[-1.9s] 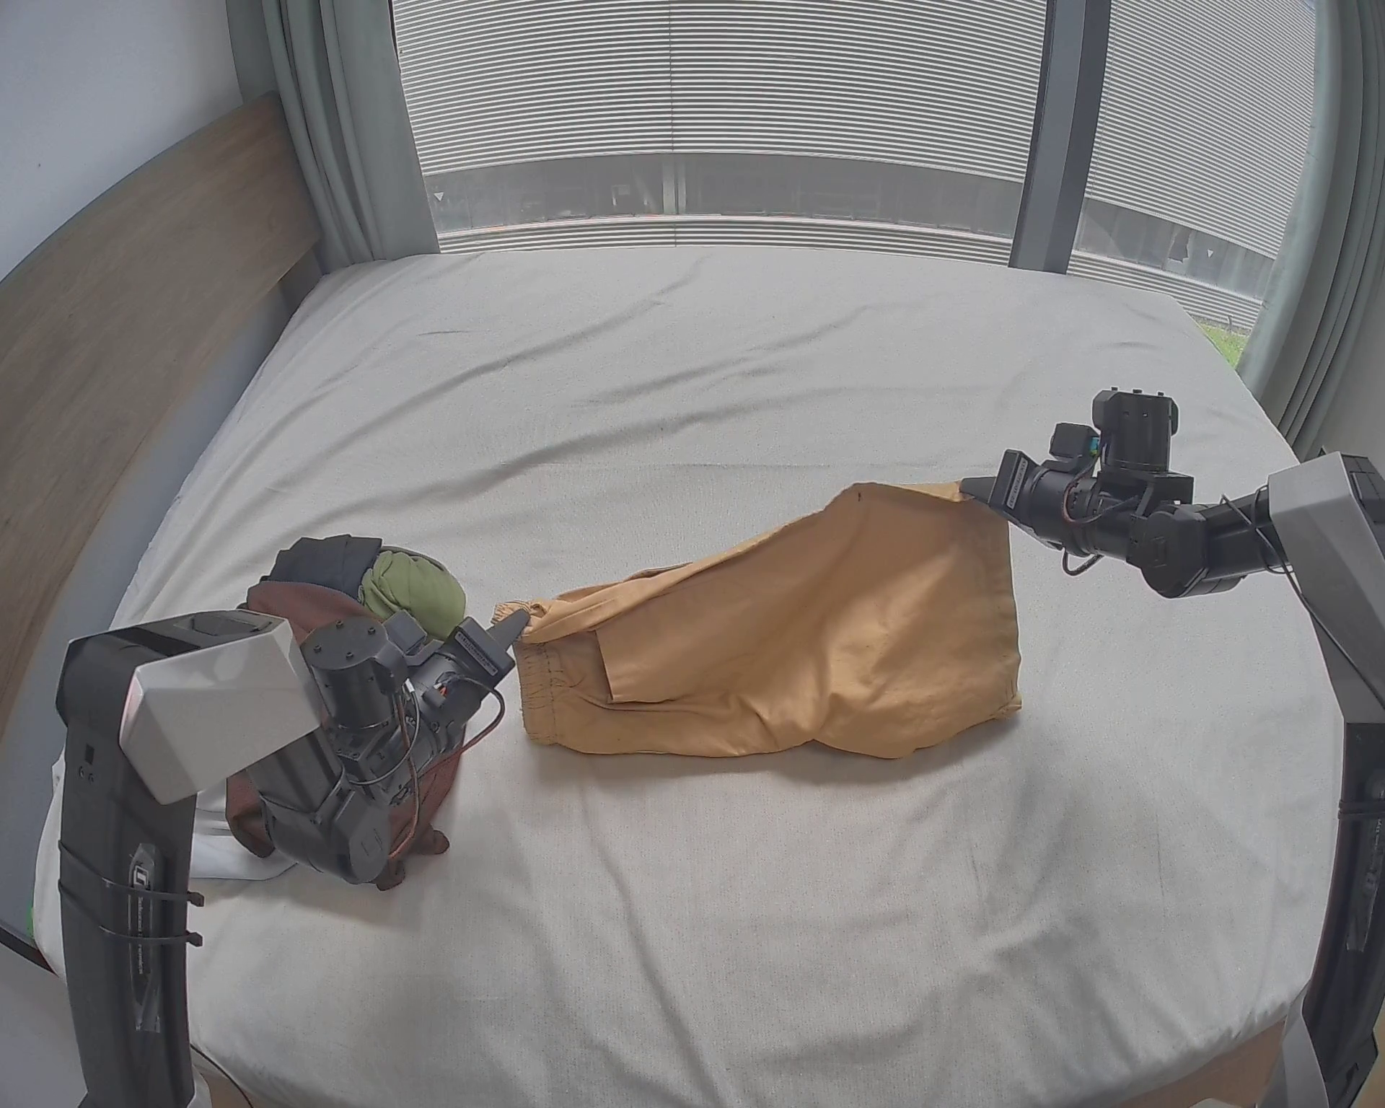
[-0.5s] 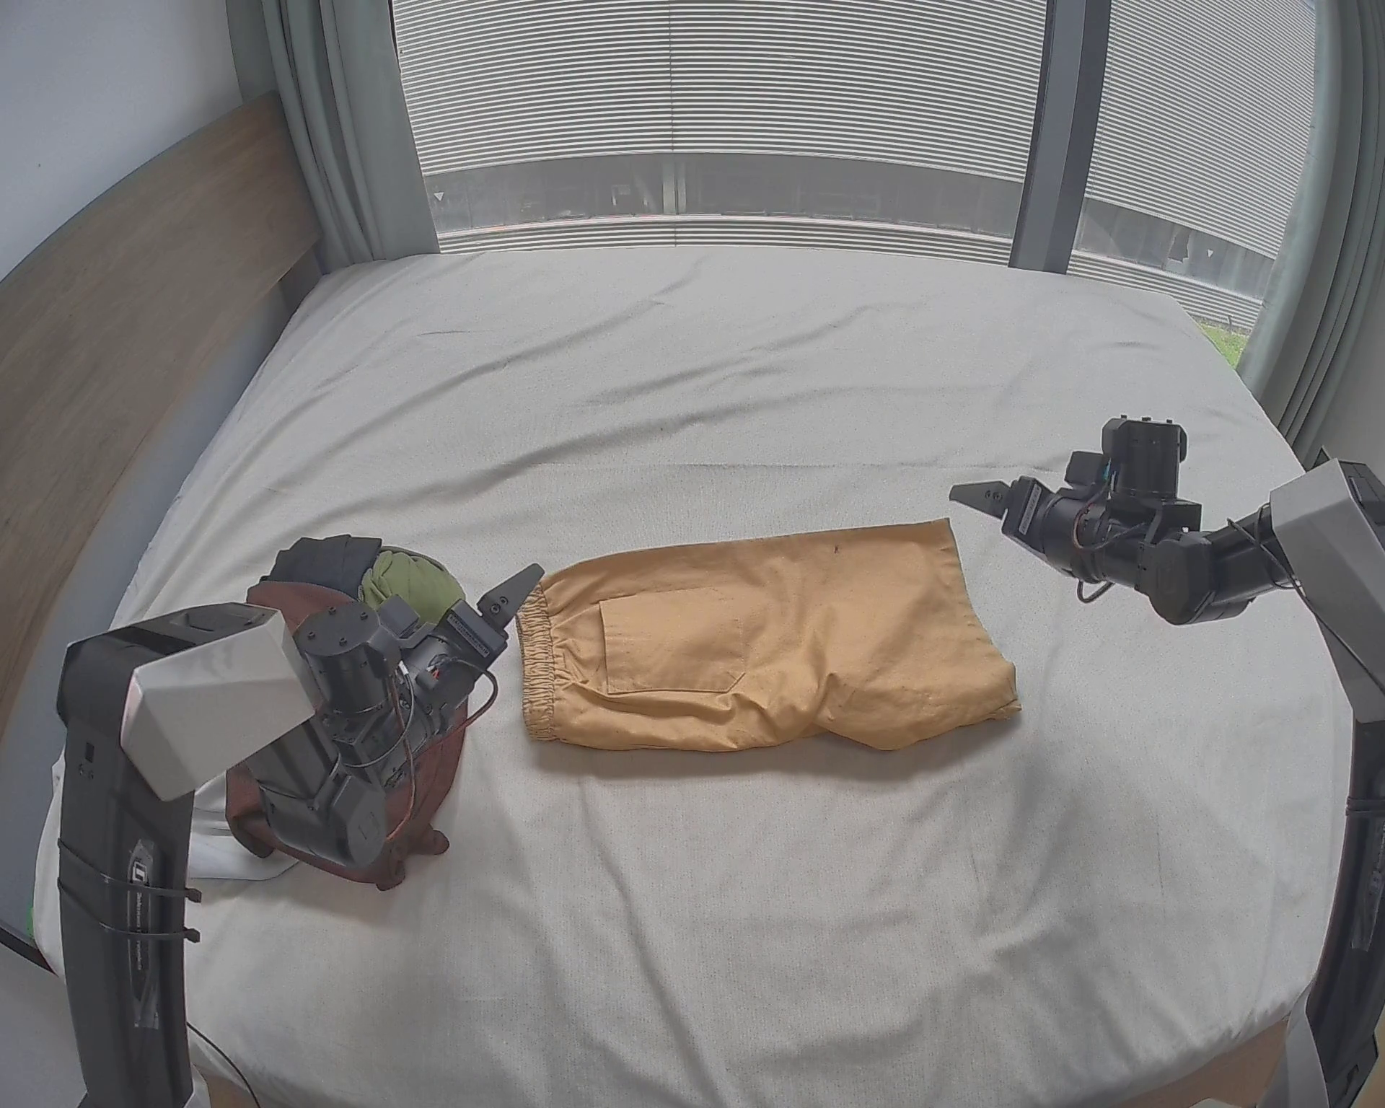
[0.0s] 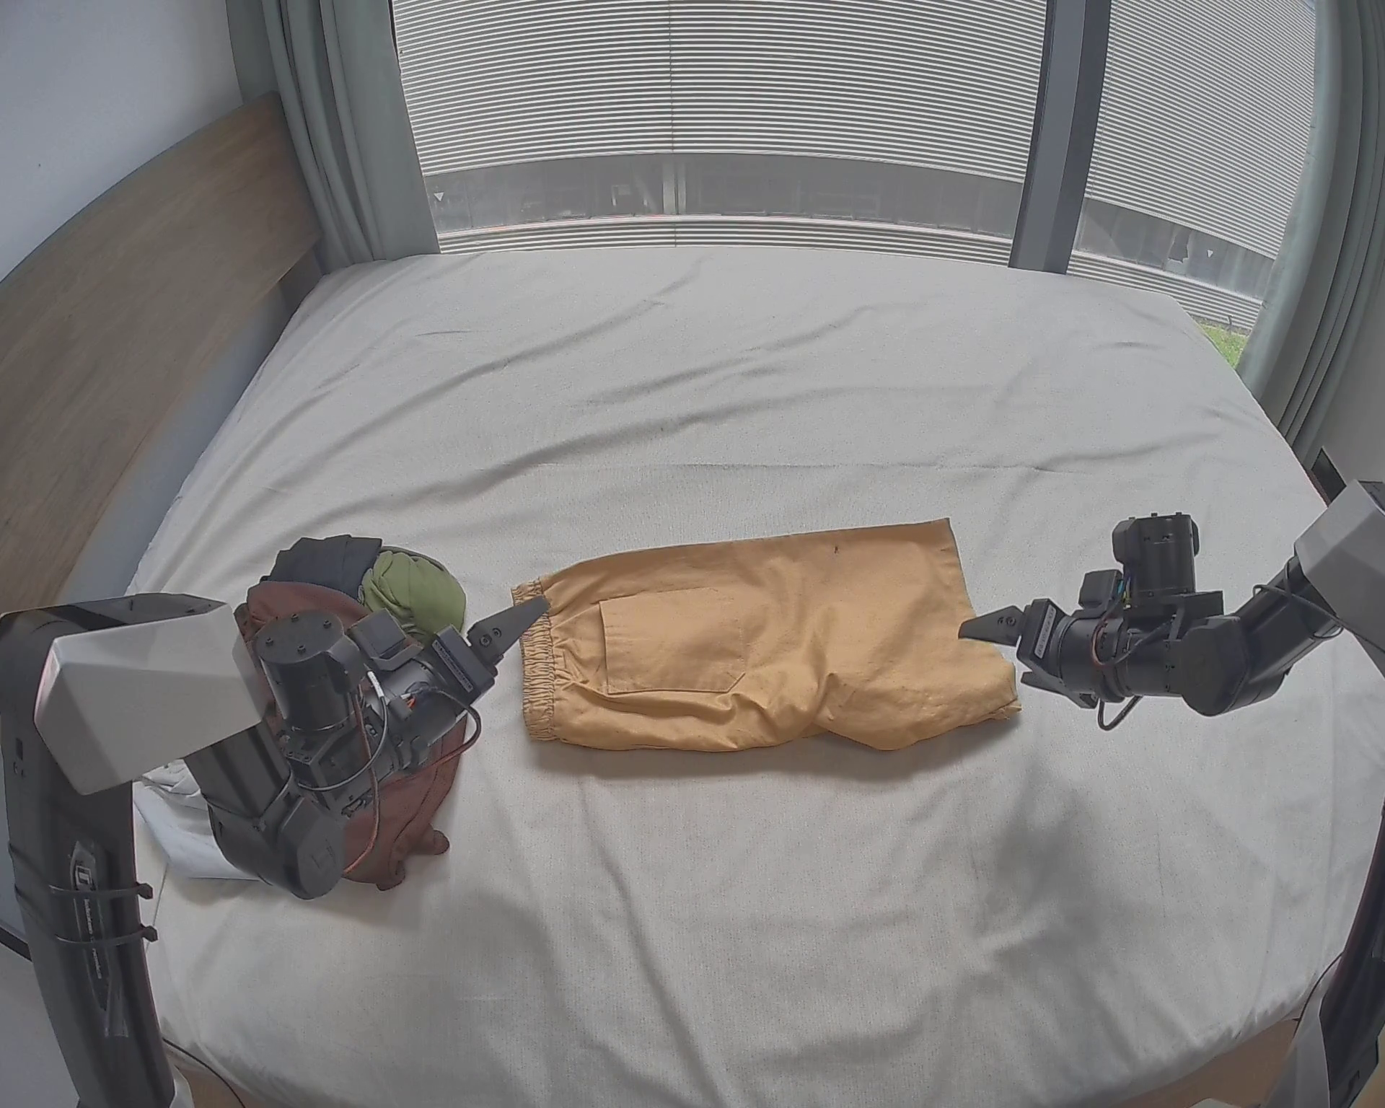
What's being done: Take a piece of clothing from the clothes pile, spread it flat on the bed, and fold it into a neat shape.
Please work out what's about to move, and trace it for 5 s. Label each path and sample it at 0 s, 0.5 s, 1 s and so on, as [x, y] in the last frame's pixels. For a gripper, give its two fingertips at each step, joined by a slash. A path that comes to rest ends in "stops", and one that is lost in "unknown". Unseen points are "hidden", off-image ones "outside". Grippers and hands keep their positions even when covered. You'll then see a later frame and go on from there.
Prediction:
tan shorts: [775, 643] [775, 643] [775, 643] [775, 643] [775, 643] [775, 643] [775, 643] [775, 646] [775, 659] [795, 697] [823, 744]
robot's left gripper: [497, 650]/[542, 603] [512, 673]/[565, 635] [512, 677]/[566, 640] [515, 682]/[569, 645] stops
robot's right gripper: [964, 627]/[1025, 669] [952, 654]/[1008, 699] [920, 694]/[976, 735] [907, 675]/[957, 722] [885, 652]/[929, 698] [882, 656]/[924, 700] [880, 658]/[923, 702] [894, 677]/[901, 684] [902, 704]/[904, 706] [933, 756]/[937, 757] [966, 820]/[969, 821]

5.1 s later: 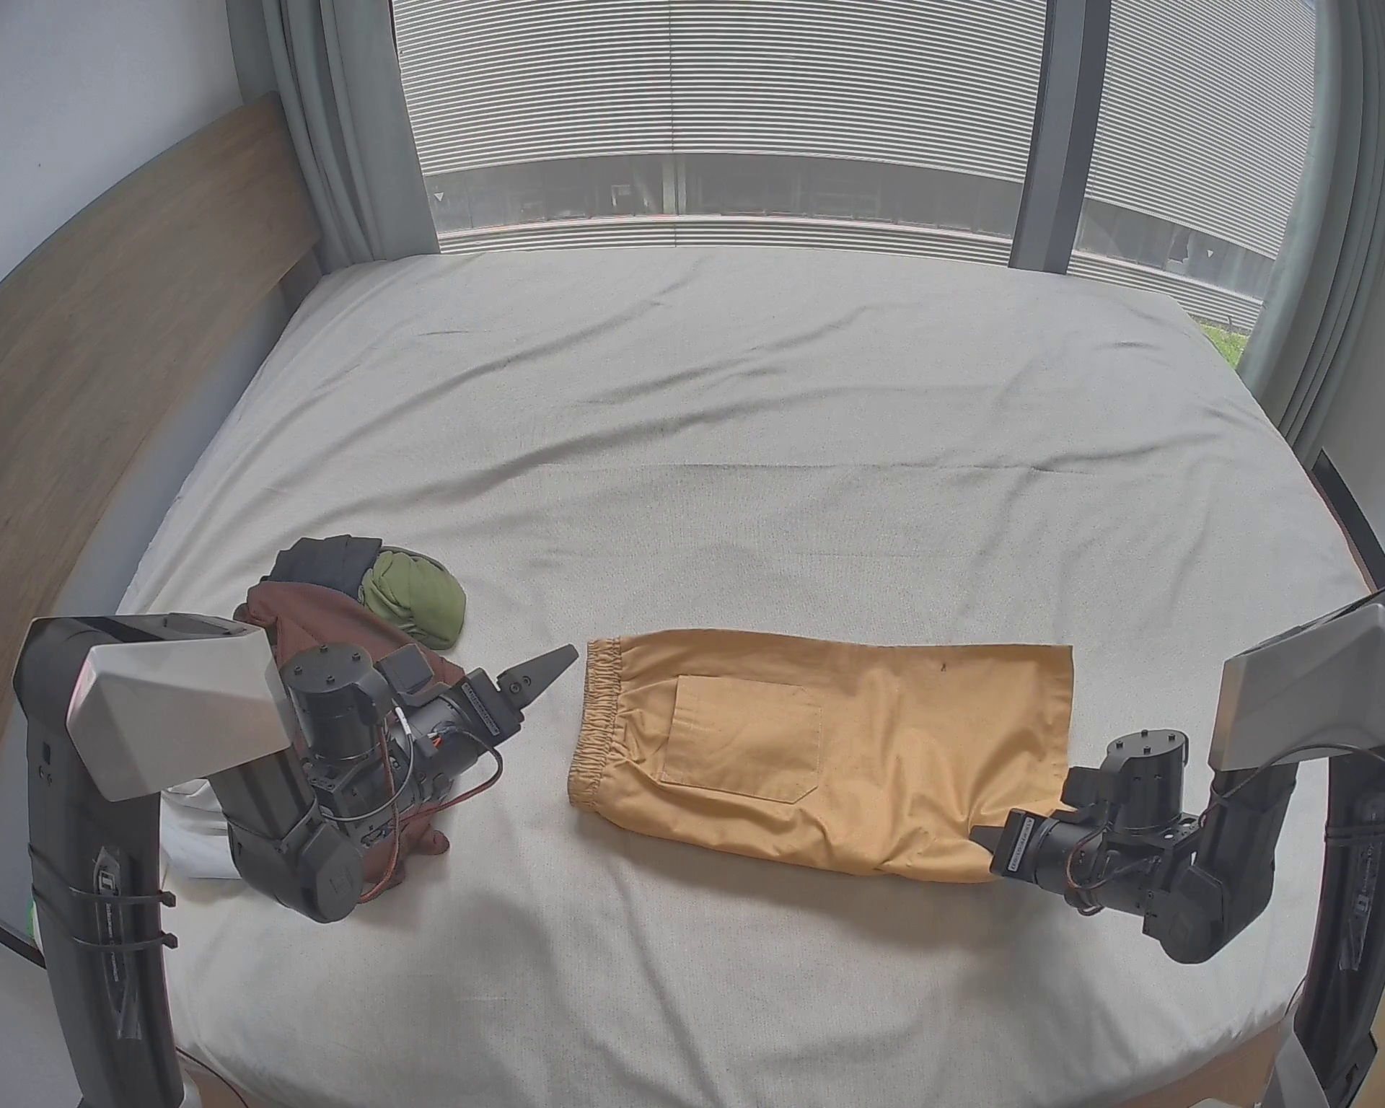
tan shorts: [829, 753] [841, 776] [846, 781] [846, 781] [846, 781] [846, 781] [846, 781] [848, 780] [838, 779] [798, 782] [749, 789]
robot's left gripper: [517, 688]/[570, 652] [519, 692]/[572, 656] [523, 697]/[578, 661] [541, 739]/[597, 706] [558, 797]/[618, 765] [581, 799]/[643, 767] [603, 782]/[663, 745] [618, 769]/[677, 733] [633, 743]/[645, 734] [563, 749]/[574, 741] [488, 763]/[499, 755]
robot's right gripper: [976, 828]/[979, 829] [976, 865]/[986, 868] [912, 941]/[984, 943] [861, 883]/[929, 883] [862, 814]/[926, 822] [876, 787]/[938, 800] [885, 771]/[946, 785] [886, 769]/[946, 784] [886, 771]/[947, 786] [892, 774]/[952, 790] [886, 785]/[947, 800]

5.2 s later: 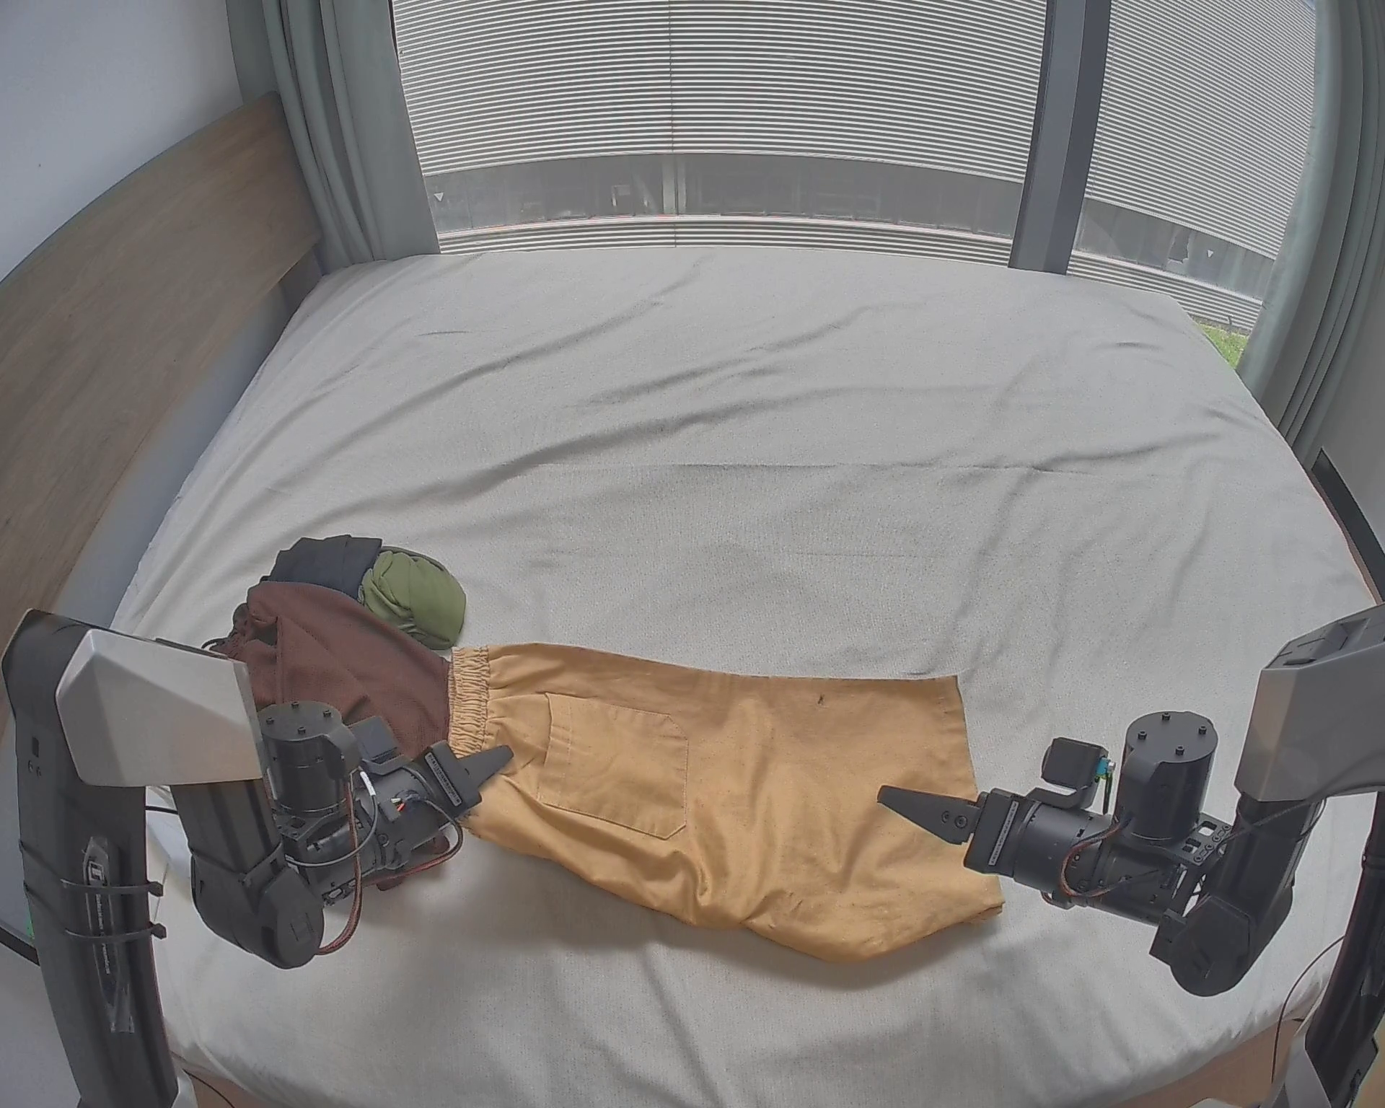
tan shorts: [729, 792] [754, 794] [790, 792] [820, 796] [842, 803] [851, 807] [855, 811] stops
robot's left gripper: [496, 759]/[506, 751] [565, 742]/[577, 735] [643, 734]/[657, 729] [726, 752]/[741, 748] [791, 767]/[806, 763] [853, 773]/[868, 770] [875, 786]/[892, 783] [893, 787]/[909, 785] [879, 781]/[962, 768] [793, 779]/[877, 768] [613, 739]/[688, 734]
robot's right gripper: [886, 787]/[947, 803] [893, 784]/[953, 801] [943, 738]/[996, 763] [973, 700]/[1023, 730] [991, 678]/[1039, 711] [1006, 664]/[1053, 699] [1007, 663]/[1053, 698] [1008, 661]/[1054, 696] [1008, 660]/[1054, 696] [1001, 671]/[1048, 706] [966, 708]/[1018, 738]

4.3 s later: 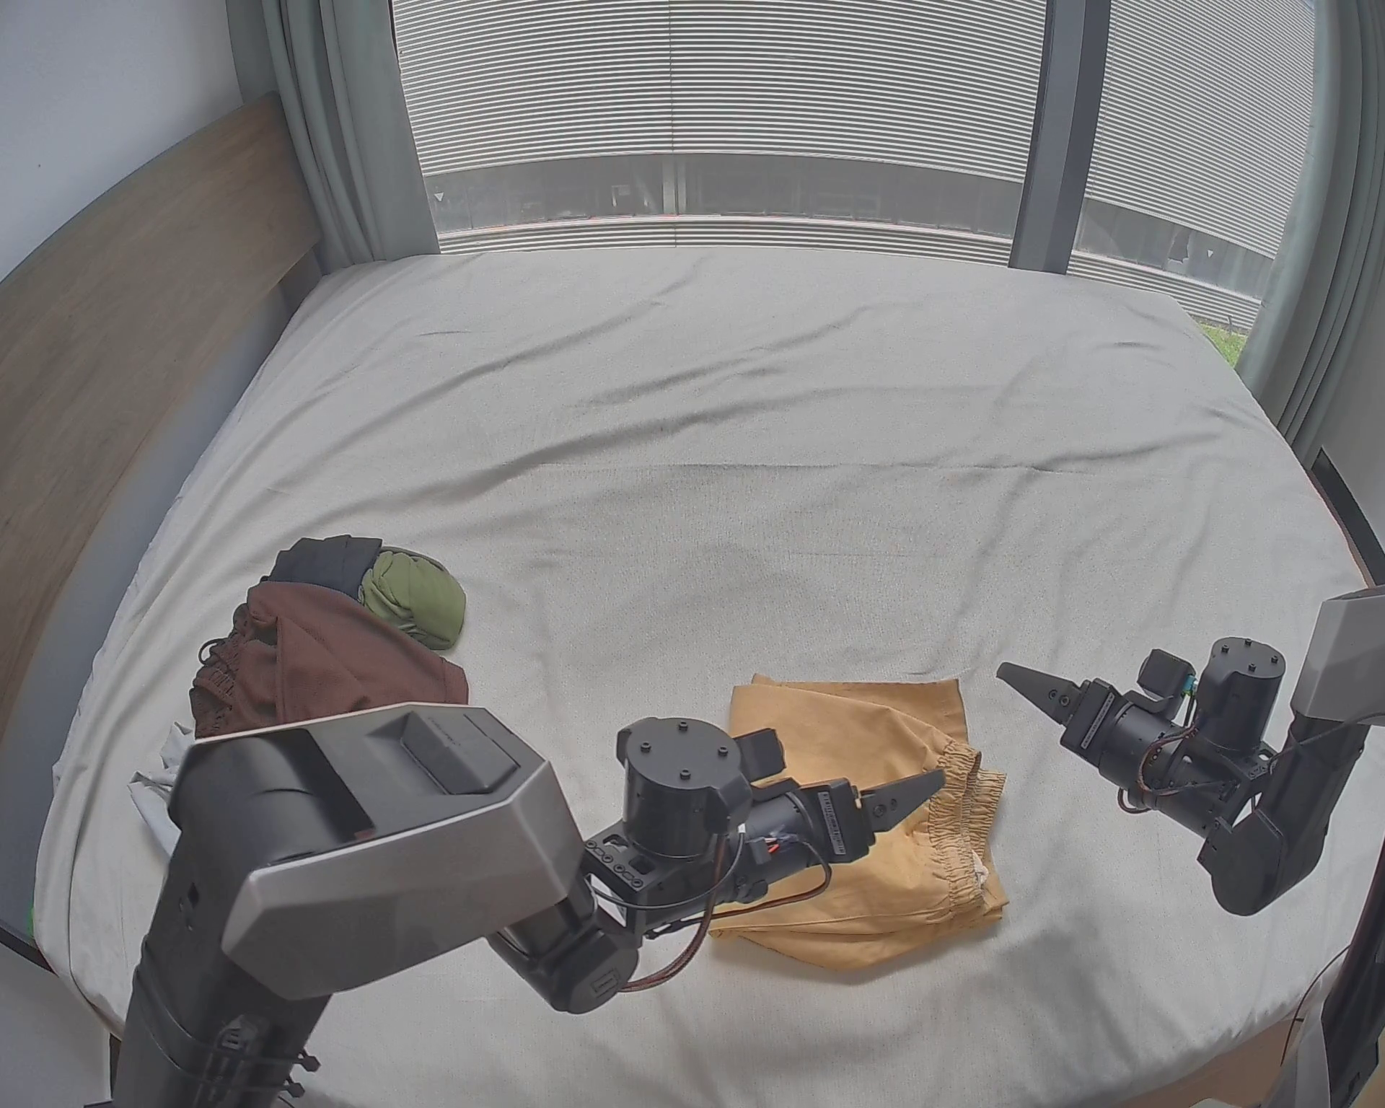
tan shorts: [855, 822] [855, 822] [855, 822] [855, 822] [855, 822] [855, 822] [853, 821] [848, 817] [841, 811] [835, 804] [816, 754]
robot's left gripper: [855, 785]/[939, 772] [693, 751]/[772, 742] [508, 728]/[579, 740] [425, 732]/[501, 797] [423, 770]/[496, 834] [431, 782]/[503, 846] [440, 789]/[512, 854] [439, 785]/[511, 850] stops
robot's right gripper: [1005, 665]/[1052, 700] [983, 691]/[1033, 723] [944, 737]/[999, 762] [943, 781]/[1003, 795] [959, 854]/[1027, 854] [938, 850]/[1001, 864] [896, 837]/[956, 858] [883, 834]/[941, 857] [910, 843]/[921, 847] [904, 808]/[915, 812] [876, 733]/[886, 736]

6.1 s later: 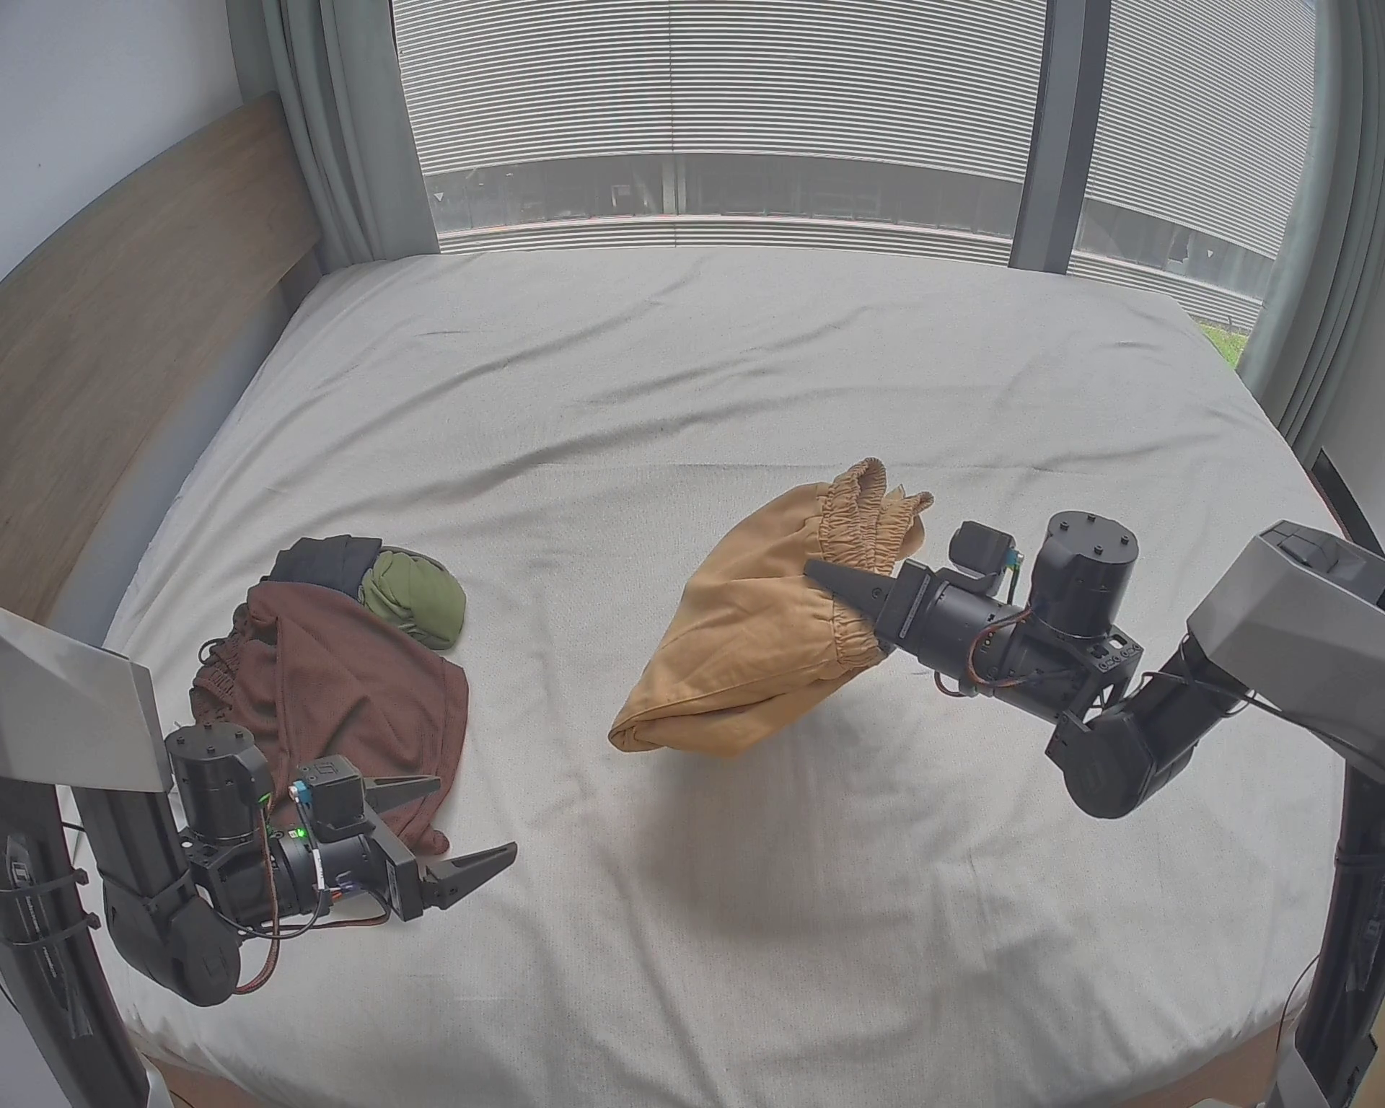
tan shorts: [770, 619] [757, 594] [745, 572] [739, 569] [731, 591] [748, 619] [758, 634] stops
robot's right gripper: [811, 562]/[820, 567] [798, 536]/[807, 543] [786, 518]/[796, 524] [763, 498]/[774, 505] [754, 531]/[764, 536] [814, 583]/[824, 588] [818, 613]/[828, 617] [844, 582]/[894, 603] [828, 479]/[879, 508] [772, 534]/[827, 558] [793, 586]/[847, 607]

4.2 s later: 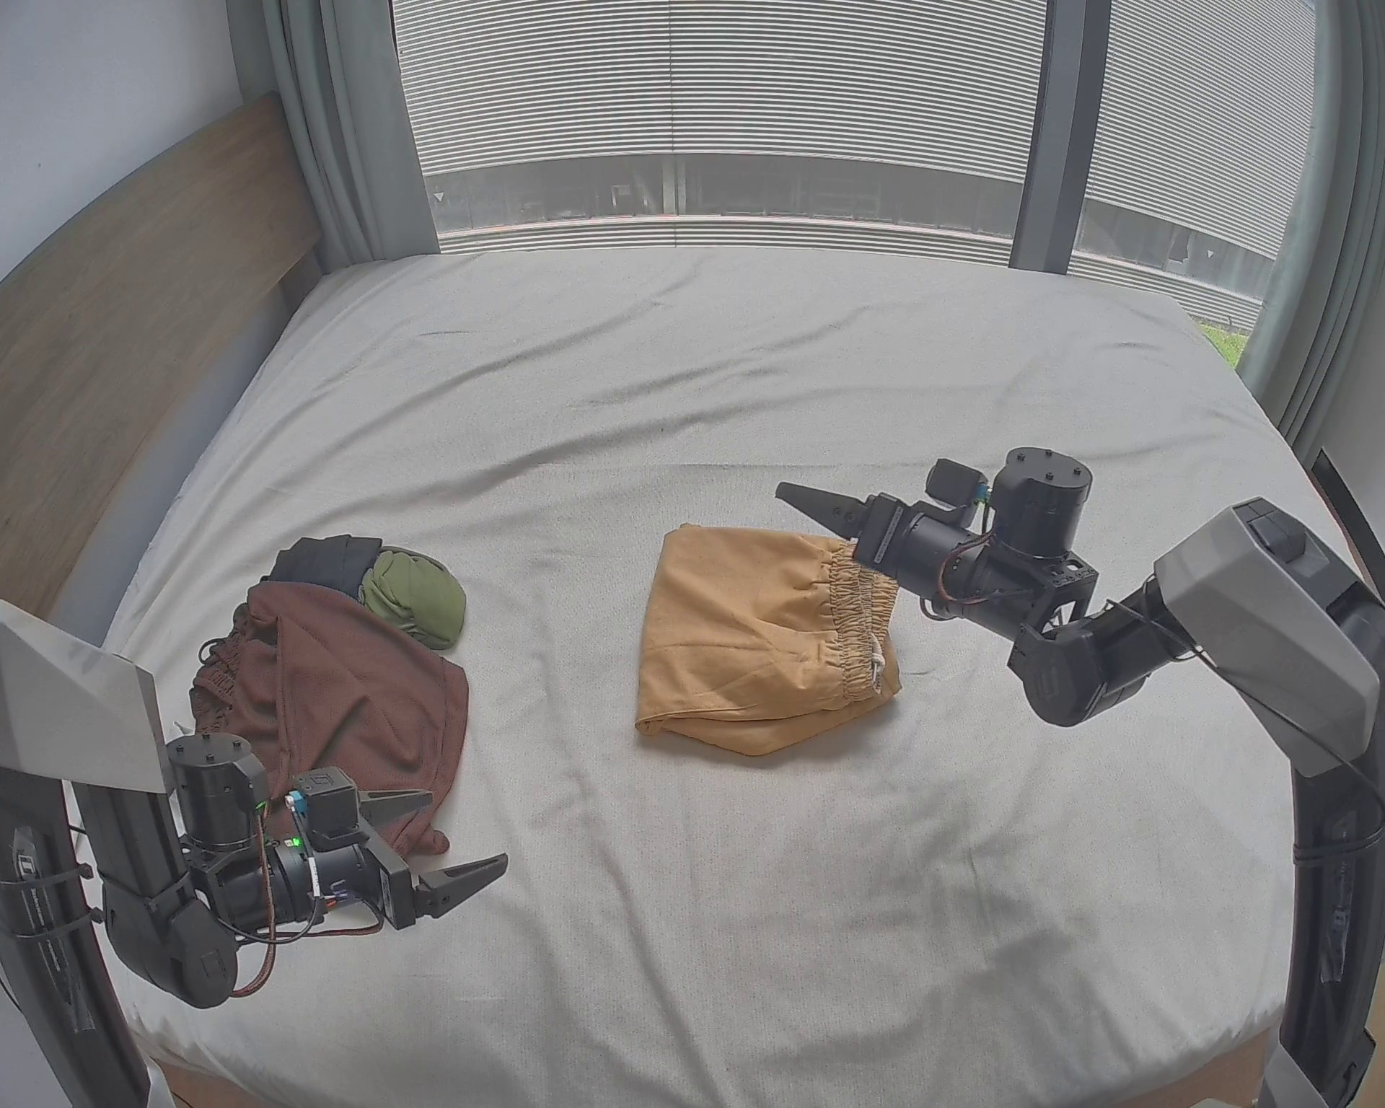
robot's left gripper: [431, 795]/[501, 858] [430, 794]/[501, 857] [431, 794]/[501, 857] [429, 795]/[499, 858] [411, 724]/[484, 791] [466, 685]/[548, 783] [353, 665]/[443, 768] [254, 686]/[339, 765] [225, 865]/[307, 966] [212, 1000]/outside [180, 992]/outside
robot's right gripper: [787, 486]/[841, 513] [775, 556]/[830, 578] [799, 595]/[854, 617] [799, 595]/[855, 617] [851, 448]/[913, 478] [1056, 454]/[1116, 469] [1190, 488]/[1234, 489] [1267, 681]/[1297, 643] [1310, 782]/[1337, 728] [1319, 904]/[1353, 833] [1288, 969]/[1336, 892]

